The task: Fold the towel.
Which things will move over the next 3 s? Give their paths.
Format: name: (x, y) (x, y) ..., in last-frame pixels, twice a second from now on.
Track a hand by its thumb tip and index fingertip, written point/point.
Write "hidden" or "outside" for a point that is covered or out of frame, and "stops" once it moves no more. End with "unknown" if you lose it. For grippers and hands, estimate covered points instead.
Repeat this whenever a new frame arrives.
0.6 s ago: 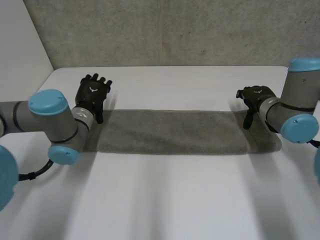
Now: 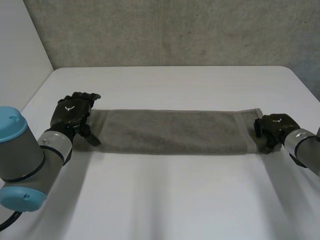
gray towel: (178, 132) (176, 134) (175, 137) (182, 139) (194, 142) (186, 146) (187, 148)
left hand: (98, 144)/(99, 97) (100, 145)/(101, 96) (101, 146)/(103, 96) (110, 147)/(115, 97) (123, 150)/(133, 98) (132, 125)/(136, 67) (164, 148)/(174, 94)
right hand: (267, 150)/(258, 136) (228, 148)/(213, 125) (188, 146)/(168, 115) (201, 150)/(184, 122) (249, 157)/(239, 141) (164, 159)/(147, 143) (211, 152)/(197, 107)

